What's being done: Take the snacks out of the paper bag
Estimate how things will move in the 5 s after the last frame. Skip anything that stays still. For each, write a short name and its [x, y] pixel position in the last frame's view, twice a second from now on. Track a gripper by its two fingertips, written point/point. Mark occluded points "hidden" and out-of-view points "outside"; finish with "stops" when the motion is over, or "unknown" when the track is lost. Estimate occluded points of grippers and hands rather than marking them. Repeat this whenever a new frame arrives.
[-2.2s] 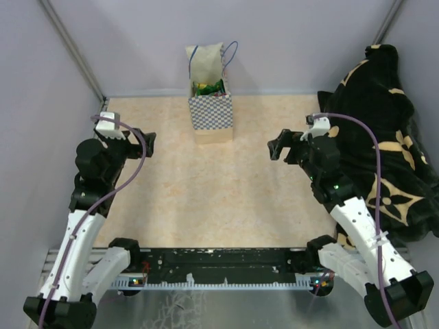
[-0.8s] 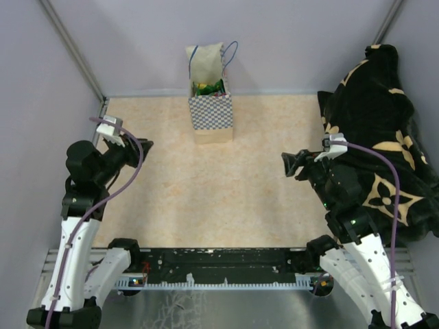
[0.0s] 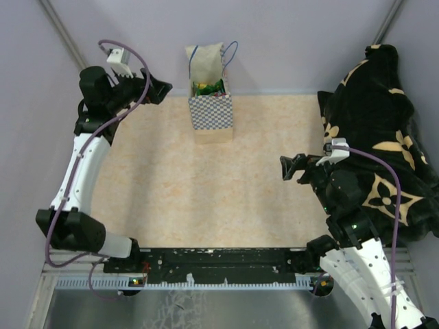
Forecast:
checkered paper bag: [210, 97] [210, 97] [210, 97] [210, 97] [209, 96] [198, 96] [188, 98] [184, 99] stops
green and yellow snack packet: [209, 90] [209, 90] [209, 90] [210, 90] [209, 90] [203, 90] [193, 91] [188, 93] stops
purple snack packet: [217, 95] [217, 95] [217, 95] [218, 95] [217, 96] [210, 98] [200, 102] [195, 105] stops
robot's left gripper: [152, 82]/[171, 85] [184, 58]/[203, 61] [187, 57]/[194, 58] [184, 57]/[184, 57] [176, 57]/[176, 57] [159, 54]/[159, 54] [155, 49]/[155, 49] stops
robot's right gripper: [282, 156]/[307, 154] [286, 157]/[311, 156] [286, 157]/[312, 156] [285, 156]/[310, 155] [283, 156]/[309, 155] [283, 156]/[309, 156] [272, 137]/[295, 138] [247, 99]/[266, 105] [231, 80]/[248, 86] [217, 74]/[231, 79] [219, 80]/[219, 80]

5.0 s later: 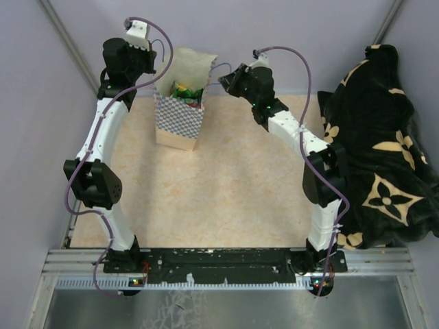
checkered paper bag: [182, 99] [196, 105] [211, 112] [228, 126] [235, 136] stops
green and yellow snack packet: [186, 95] [198, 97] [211, 104] hidden [255, 141] hidden hidden hidden hidden hidden hidden
purple snack packet: [193, 106] hidden [215, 119] hidden [244, 160] stops
robot's left gripper: [156, 52]/[156, 52] [173, 51]/[173, 51] [215, 65]/[215, 65] [254, 88]/[254, 88] [256, 134]/[256, 134] [246, 130]/[262, 149] [188, 126]/[210, 126] [177, 142]/[197, 136] [181, 141]/[200, 135] [181, 139]/[200, 134] [185, 140]/[201, 135]
robot's right gripper: [219, 80]/[219, 80] [227, 101]/[227, 101] [253, 123]/[253, 123] [264, 163]/[264, 163] [261, 183]/[262, 183] [254, 185]/[273, 188] [262, 163]/[282, 163] [248, 127]/[270, 122] [248, 126]/[270, 120] [250, 127]/[272, 122] [259, 112]/[281, 111]

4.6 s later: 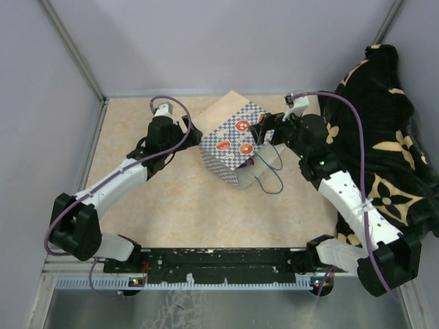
checkered paper bag: [235, 138] [235, 138] [238, 140] [239, 141] [242, 140] [248, 138] [257, 132] stops
purple snack packet: [244, 160] [244, 160] [247, 162] [247, 162] [245, 163] [234, 160] [236, 148] [239, 143] stops
robot's left gripper: [182, 139]/[200, 133] [185, 140]/[201, 135] [191, 142]/[204, 139] [193, 138]/[205, 136] [196, 128]/[208, 128] [217, 111]/[228, 113] [238, 95]/[248, 97] [234, 88]/[250, 92] [197, 99]/[218, 105] [192, 140]/[211, 145] [204, 135]/[220, 142]
robot's right gripper: [251, 126]/[273, 121] [262, 105]/[283, 105] [253, 105]/[268, 105] [255, 116]/[264, 117] [263, 122]/[268, 122] [280, 128]/[283, 129] [287, 128]/[289, 128] [284, 114]/[302, 120] [295, 105]/[314, 114] [294, 109]/[307, 116] [295, 107]/[306, 113]

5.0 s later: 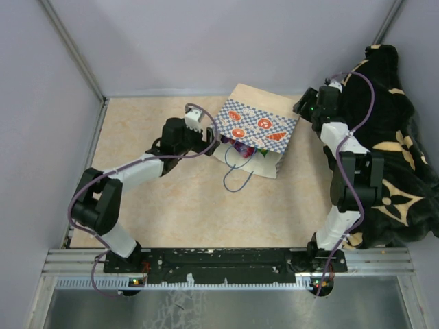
checkered paper bag: [257, 130] [257, 130] [257, 130] [257, 127] [259, 123] [263, 116] stops
green and yellow snack packet: [259, 144] [259, 144] [259, 144] [258, 142] [258, 139] [260, 133] [260, 131] hidden hidden hidden hidden
purple snack packet: [239, 145] [239, 145] [239, 145] [240, 144] [241, 140] [244, 132] [244, 129] [244, 129] hidden hidden hidden
robot's left gripper: [204, 136]/[220, 143] [201, 142]/[215, 148] [209, 142]/[211, 143] [215, 132]/[215, 132] [217, 125]/[217, 125] [223, 114]/[223, 114] [207, 125]/[223, 132] [191, 143]/[208, 146] [194, 174]/[208, 175] [194, 181]/[207, 182] [194, 181]/[207, 182]
robot's right gripper: [295, 107]/[306, 113] [296, 106]/[303, 110] [302, 108]/[303, 109] [304, 107]/[305, 108] [306, 107]/[306, 107] [310, 102]/[310, 102] [309, 104]/[319, 112] [239, 126]/[261, 119] [218, 153]/[236, 142] [209, 150]/[226, 139] [208, 143]/[216, 138]

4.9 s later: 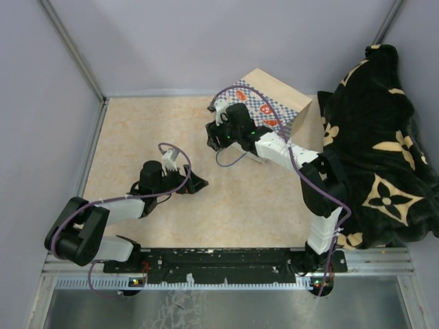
green and yellow snack packet: hidden hidden hidden hidden [259, 132] [259, 132] [259, 133] [257, 135] [250, 139] [221, 150] [191, 163]
robot's left gripper: [194, 181]/[207, 182] [196, 181]/[208, 182] [205, 163]/[217, 162] [231, 147]/[237, 142] [241, 139]/[247, 133] [249, 140]/[256, 134] [254, 138]/[261, 132] [257, 133]/[260, 131] [245, 143]/[245, 143] [220, 152]/[220, 152] [189, 171]/[189, 171]
robot's right gripper: [208, 144]/[216, 137] [210, 140]/[213, 139] [215, 129]/[217, 128] [227, 117]/[230, 116] [234, 109]/[237, 108] [238, 106]/[242, 105] [243, 107]/[246, 106] [245, 108]/[248, 107] [244, 108]/[247, 107] [237, 112]/[246, 110] [226, 118]/[241, 114]

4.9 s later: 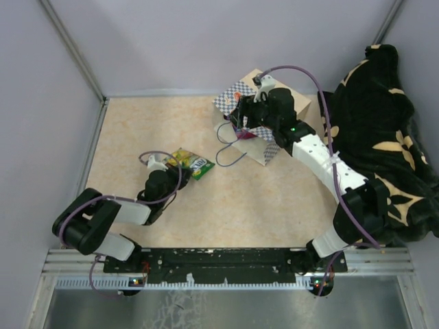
green and yellow snack packet: [191, 163] [192, 160] [194, 156] [193, 156] [193, 156] [188, 152] [181, 147] [180, 147] [180, 147] [175, 144] [162, 137]
robot's left gripper: [192, 168]/[192, 168] [191, 150]/[206, 145] [171, 165]/[189, 161] [185, 147]/[185, 147] [186, 155]/[186, 155] [187, 170]/[187, 170] [184, 174]/[184, 174] [169, 142]/[189, 140] [170, 144]/[178, 143] [172, 143]/[177, 142] [158, 137]/[163, 136]
robot's right gripper: [228, 117]/[243, 113] [209, 143]/[226, 135] [205, 166]/[217, 164] [203, 162]/[207, 162] [196, 157]/[196, 157] [194, 159]/[195, 159] [176, 144]/[187, 141] [186, 118]/[207, 115] [207, 109]/[229, 102] [218, 128]/[239, 121] [223, 132]/[244, 124]

